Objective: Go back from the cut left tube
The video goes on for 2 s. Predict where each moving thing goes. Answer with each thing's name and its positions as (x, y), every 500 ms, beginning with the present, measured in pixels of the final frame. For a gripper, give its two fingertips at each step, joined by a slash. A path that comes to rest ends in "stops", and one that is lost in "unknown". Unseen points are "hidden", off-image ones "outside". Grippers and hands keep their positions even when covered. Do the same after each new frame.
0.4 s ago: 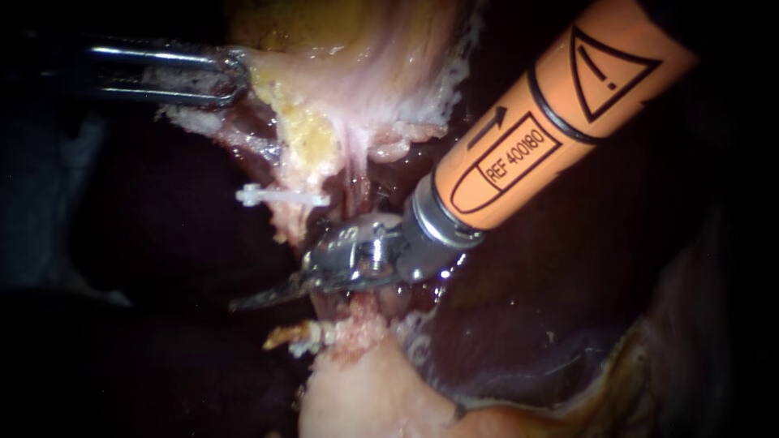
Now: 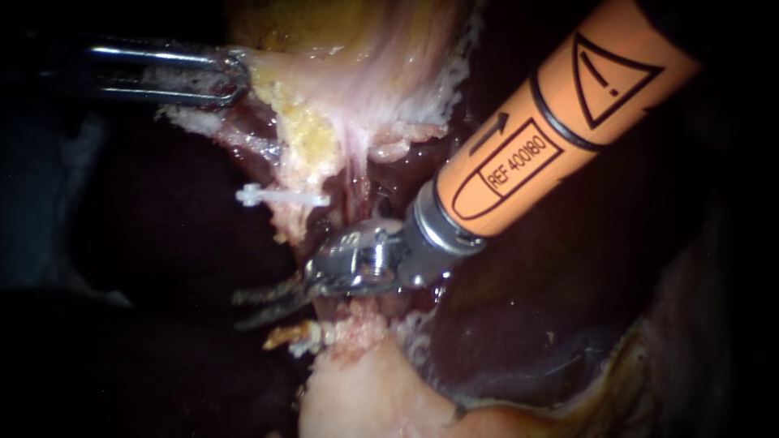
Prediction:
right gripper: (232, 298)/(236, 327) (230, 283)/(232, 342) (321, 260)/(328, 324) (412, 236)/(423, 305) (484, 217)/(499, 291)

